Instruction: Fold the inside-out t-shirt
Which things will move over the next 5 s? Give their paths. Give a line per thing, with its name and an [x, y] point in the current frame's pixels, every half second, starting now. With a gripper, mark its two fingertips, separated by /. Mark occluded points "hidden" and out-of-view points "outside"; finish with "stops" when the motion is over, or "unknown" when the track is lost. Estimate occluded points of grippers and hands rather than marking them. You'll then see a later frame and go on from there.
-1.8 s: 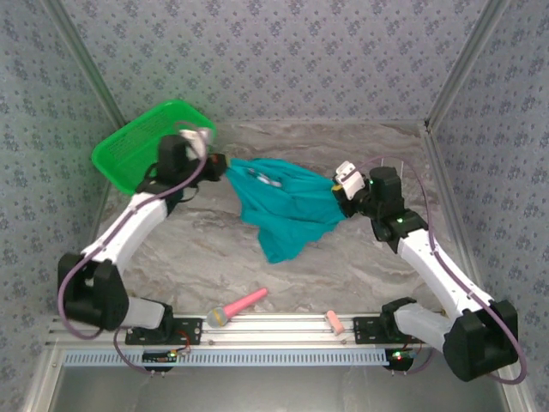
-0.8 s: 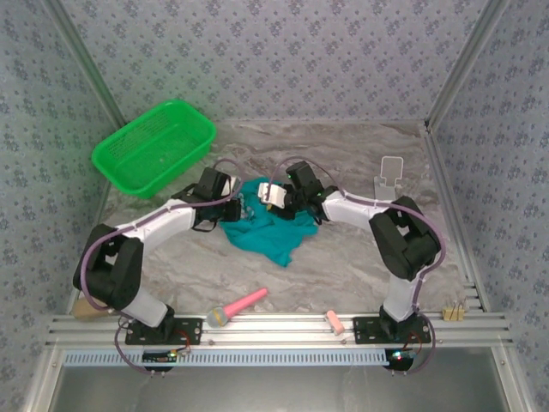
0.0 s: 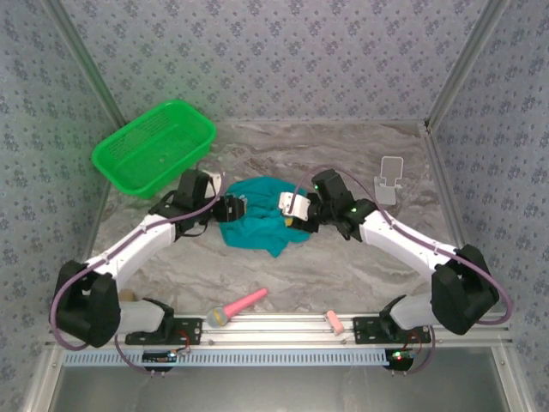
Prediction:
teal t-shirt: [263, 215] [264, 215] [264, 196] [271, 218] [271, 219] [272, 219] [272, 220] [271, 220] stops
robot's left gripper: [228, 208]/[242, 208] [241, 213]/[253, 214] [217, 175]/[217, 175] [228, 207]/[239, 206] [249, 241]/[261, 245] [255, 211]/[255, 211] [256, 204]/[256, 204] [257, 207]/[257, 207] [254, 215]/[254, 215] [243, 233]/[253, 234] [244, 247]/[258, 252]
robot's right gripper: [287, 221]/[289, 208] [274, 213]/[274, 210] [305, 175]/[305, 174] [292, 218]/[297, 205] [284, 235]/[287, 224] [282, 213]/[300, 187] [276, 227]/[288, 223] [274, 222]/[291, 222] [293, 216]/[293, 216] [304, 235]/[309, 235] [293, 243]/[308, 244]

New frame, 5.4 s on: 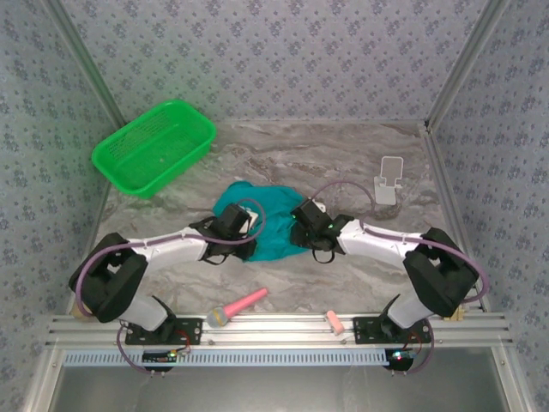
teal t-shirt: [266, 221] [268, 215] [267, 216] [266, 216] [268, 216] [268, 216] [267, 216] [266, 216] [266, 216] [265, 216] [270, 196]
robot's left gripper: [248, 245]/[252, 247] [257, 230]/[257, 230] [252, 235]/[254, 235] [253, 237]/[253, 237] [248, 233]/[248, 233] [249, 231]/[249, 231] stops
robot's right gripper: [296, 236]/[307, 238] [290, 228]/[299, 230] [299, 234]/[310, 237] [293, 234]/[302, 237] [297, 230]/[298, 230] [296, 225]/[309, 227] [292, 236]/[307, 239] [290, 231]/[299, 234] [293, 231]/[296, 233] [287, 234]/[291, 236] [288, 235]/[289, 236]

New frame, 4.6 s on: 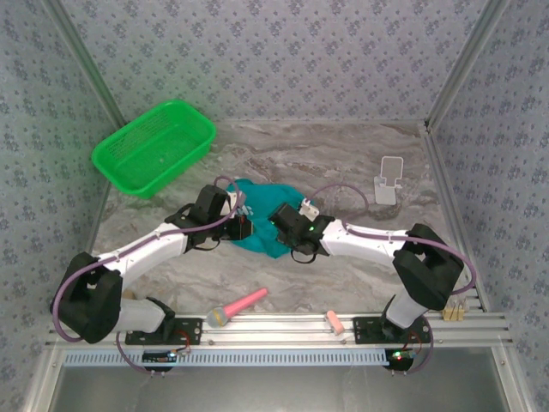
teal t-shirt: [265, 216] [271, 191] [278, 166] [283, 143] [286, 123] [290, 103] [285, 172] [289, 185] [289, 185] [299, 197] [299, 197]
robot's left gripper: [251, 229]/[251, 229] [250, 228]/[250, 228] [247, 121]/[247, 121] [238, 140]/[238, 140] [256, 98]/[256, 98] [251, 54]/[251, 54] [245, 237]/[254, 240] [258, 203]/[269, 204] [275, 218]/[280, 219] [257, 241]/[261, 241] [295, 217]/[306, 221]
robot's right gripper: [287, 234]/[290, 236] [290, 235]/[290, 235] [320, 115]/[320, 115] [329, 139]/[330, 139] [334, 94]/[334, 94] [344, 41]/[344, 41] [327, 228]/[330, 228] [307, 191]/[318, 192] [309, 218]/[309, 218] [331, 230]/[341, 232] [318, 218]/[330, 220]

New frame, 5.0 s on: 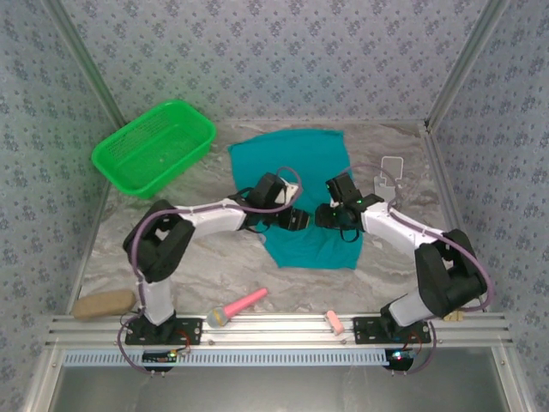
teal t-shirt: [299, 197] [299, 201] [298, 205] [298, 207] [298, 207] [298, 207] stops
robot's left gripper: [296, 219]/[307, 222] [295, 229]/[295, 230] [277, 249]/[286, 252] [286, 226]/[297, 230] [294, 231]/[294, 231] [296, 226]/[296, 227] [294, 227]/[295, 227] [289, 230]/[294, 230] [271, 225]/[279, 223] [265, 239]/[275, 241] [281, 251]/[281, 251]
robot's right gripper: [320, 219]/[332, 220] [328, 217]/[328, 217] [333, 221]/[343, 223] [310, 219]/[320, 220] [311, 227]/[320, 228] [303, 221]/[311, 220] [297, 236]/[309, 235] [299, 233]/[299, 233] [265, 262]/[274, 256] [291, 249]/[302, 246] [296, 226]/[297, 226]

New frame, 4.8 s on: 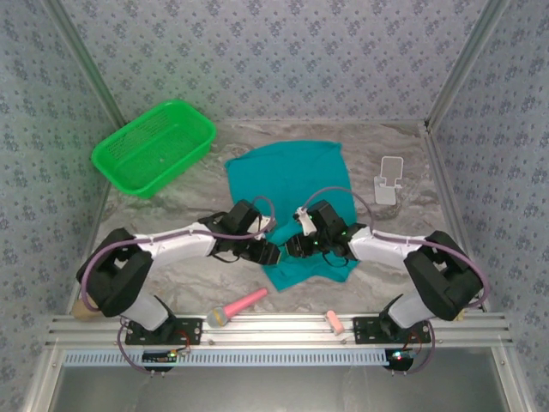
teal t-shirt: [294, 209] [294, 210] [293, 210] [291, 210] [291, 213] [293, 219] stops
robot's left gripper: [268, 256]/[277, 259] [288, 251]/[288, 251] [267, 252]/[274, 256] [266, 246]/[275, 249] [266, 229]/[276, 231] [270, 226]/[278, 228] [266, 233]/[275, 233] [278, 229]/[289, 227] [278, 234]/[278, 234] [264, 237]/[274, 243] [264, 225]/[274, 231]
robot's right gripper: [288, 247]/[295, 245] [311, 214]/[311, 214] [306, 229]/[314, 227] [290, 238]/[299, 235] [283, 230]/[283, 230] [295, 232]/[295, 232] [298, 225]/[298, 225] [300, 224]/[301, 224] [300, 220]/[300, 220] [302, 220]/[302, 220] [285, 234]/[293, 232]

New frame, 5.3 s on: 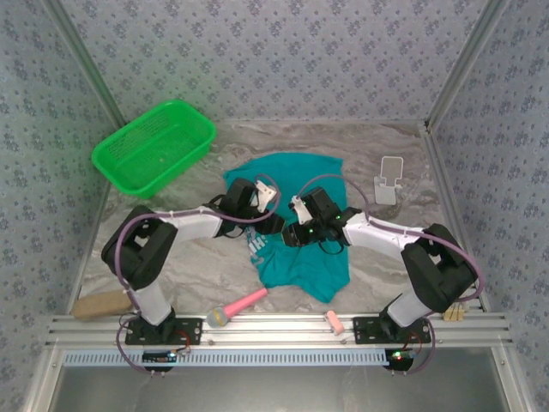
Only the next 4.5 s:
robot's left gripper: [274, 217]/[284, 223] [281, 219]/[290, 225] [281, 207]/[281, 207] [268, 221]/[276, 220] [261, 238]/[270, 240] [266, 243]/[266, 243] [264, 243]/[264, 243] [263, 254]/[267, 255] [261, 237]/[269, 240] [269, 234]/[269, 234]
robot's right gripper: [285, 238]/[292, 236] [285, 244]/[293, 240] [281, 253]/[281, 253] [288, 261]/[289, 250] [285, 242]/[291, 228] [271, 228]/[286, 223] [287, 226]/[288, 226] [295, 241]/[305, 238] [280, 247]/[286, 234] [280, 249]/[280, 249]

